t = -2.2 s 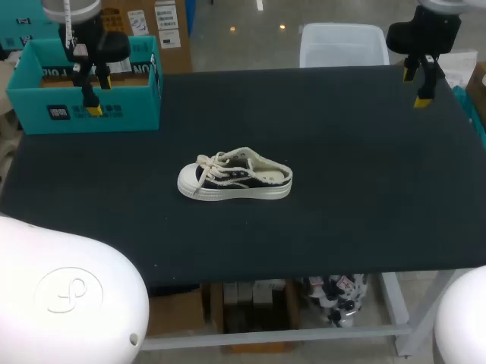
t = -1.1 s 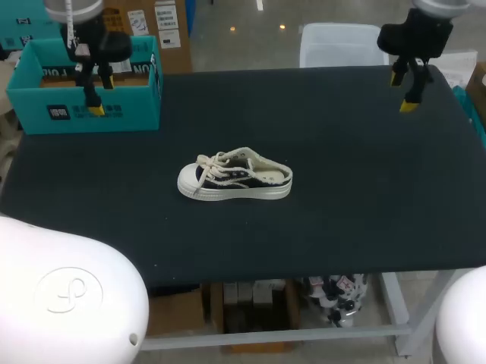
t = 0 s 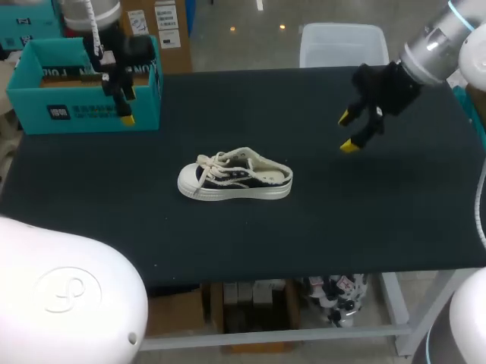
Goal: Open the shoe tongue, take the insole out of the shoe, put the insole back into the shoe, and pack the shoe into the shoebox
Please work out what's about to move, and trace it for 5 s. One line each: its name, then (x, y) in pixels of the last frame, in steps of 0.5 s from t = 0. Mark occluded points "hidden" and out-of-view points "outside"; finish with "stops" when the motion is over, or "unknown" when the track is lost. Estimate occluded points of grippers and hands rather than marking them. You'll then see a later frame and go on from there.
robot's left gripper: (132, 106) (140, 107) (160, 114) (173, 119) (189, 124) (197, 128) (201, 130) (201, 132) (204, 132) (220, 139) (235, 145)
robot's right gripper: (346, 133) (346, 133) (319, 149) (301, 162) (289, 170) (290, 174) (285, 179) (279, 182) stops

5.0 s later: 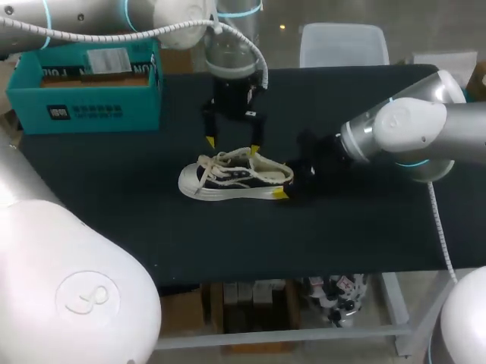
robot's left gripper: (234, 144) (244, 154) (242, 160) (242, 163) (240, 160) (222, 154) (194, 155) (204, 134) (231, 120) (237, 138) (244, 148)

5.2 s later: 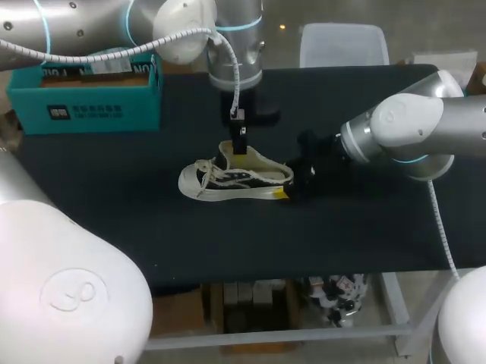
robot's left gripper: (242, 155) (240, 169) (240, 177) (243, 184) (242, 189) (242, 187) (239, 185) (239, 183) (239, 179) (239, 175) (241, 173)

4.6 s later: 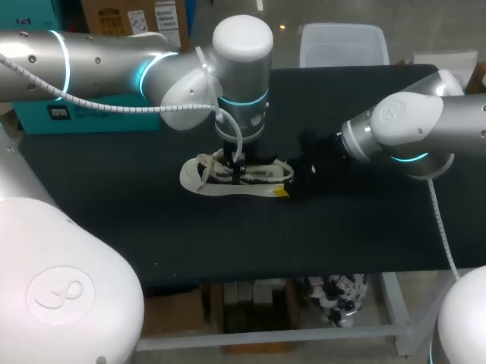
blue and white insole: (241, 174) (245, 171) (248, 168) (256, 161) (258, 158) (267, 143) (265, 123) (254, 112) (230, 120) (194, 130) (165, 141)
robot's left gripper: (240, 174) (243, 172) (249, 157) (255, 147) (257, 145) (256, 130) (256, 112) (243, 94) (214, 109) (178, 121) (148, 134)
robot's right gripper: (281, 181) (282, 181) (283, 181) (282, 181) (282, 181) (282, 181) (282, 181) (282, 181) (287, 173) (277, 146) (258, 140)

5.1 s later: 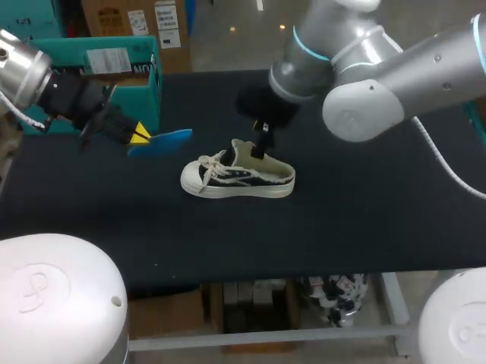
black and white canvas shoe: (238, 174) (238, 174) (238, 172) (241, 165) (248, 159) (247, 166) (246, 171) (246, 174) stops
blue and white insole: (159, 143) (149, 151) (149, 153) (150, 153) (156, 146) (162, 143) (173, 147) (189, 155) (204, 164) (218, 170) (223, 174)
robot's left gripper: (143, 137) (133, 145) (133, 148) (134, 148) (141, 140) (146, 134) (151, 136) (164, 141) (191, 151) (204, 158) (211, 162)
robot's right gripper: (256, 141) (251, 148) (249, 148) (252, 144) (263, 138) (264, 150) (261, 161) (264, 150) (279, 147) (289, 149) (292, 152)

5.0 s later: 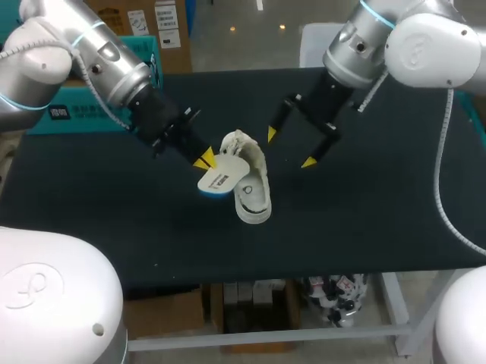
blue and white insole: (223, 174) (229, 179) (231, 180) (237, 180) (240, 179) (243, 178) stops
robot's left gripper: (211, 162) (216, 167) (217, 169) (223, 168) (226, 167) (229, 166) (226, 159) (214, 165) (212, 166) (224, 164) (234, 159)
robot's right gripper: (292, 152) (300, 161) (287, 170) (275, 178) (267, 174) (266, 174) (268, 171) (269, 170) (266, 168) stops

